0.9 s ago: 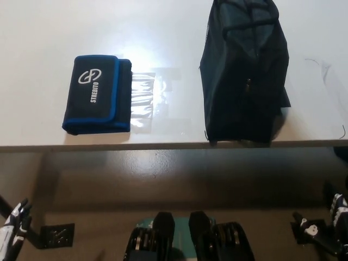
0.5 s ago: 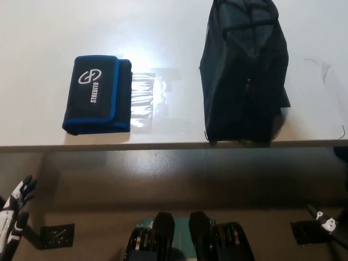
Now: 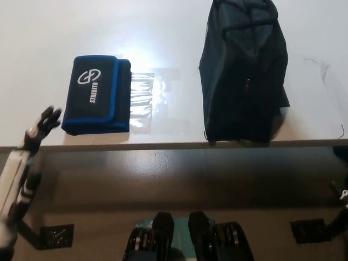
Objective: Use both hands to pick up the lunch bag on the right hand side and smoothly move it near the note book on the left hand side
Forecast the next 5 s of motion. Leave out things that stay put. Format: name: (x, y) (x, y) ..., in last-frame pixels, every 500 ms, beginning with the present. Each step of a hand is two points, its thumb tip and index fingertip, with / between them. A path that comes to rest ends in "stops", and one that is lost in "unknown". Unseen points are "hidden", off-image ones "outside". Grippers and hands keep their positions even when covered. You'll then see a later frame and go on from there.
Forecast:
dark lunch bag: (244, 66) (244, 66) (244, 66) (244, 66) (241, 65) (227, 62) (211, 64) (177, 66) (157, 61) (154, 50) (157, 58)
left robot hand: (38, 174)/(52, 107) (106, 81)/(117, 26) (164, 41)/(168, 13) (196, 37)/(195, 27) (204, 36)/(203, 29) (202, 44)/(200, 38) (187, 40)/(186, 35) (146, 44)/(148, 32) (124, 31)/(127, 18) (126, 7)/(125, 0) (123, 36)/(122, 32)
right robot hand: (333, 182)/(347, 152) (337, 137)/(347, 104) (317, 112)/(347, 72) (294, 78)/(334, 35) (275, 46)/(302, 14) (262, 37)/(268, 21) (250, 39)/(251, 25) (212, 40)/(212, 28) (190, 31)/(190, 21) (182, 15)/(184, 5) (196, 48)/(207, 30)

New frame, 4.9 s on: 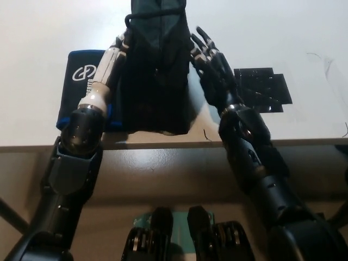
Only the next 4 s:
left robot hand: (129, 31)/(129, 28) (98, 57)/(93, 46) (41, 86)/(33, 61) outside outside outside outside outside outside
right robot hand: (191, 44)/(198, 27) (219, 66)/(241, 44) (254, 84)/(287, 46) (282, 144)/(320, 105) (298, 182)/(339, 143) (298, 185)/(338, 149) (299, 187)/(338, 151) (300, 187)/(338, 151) (300, 182)/(337, 148)

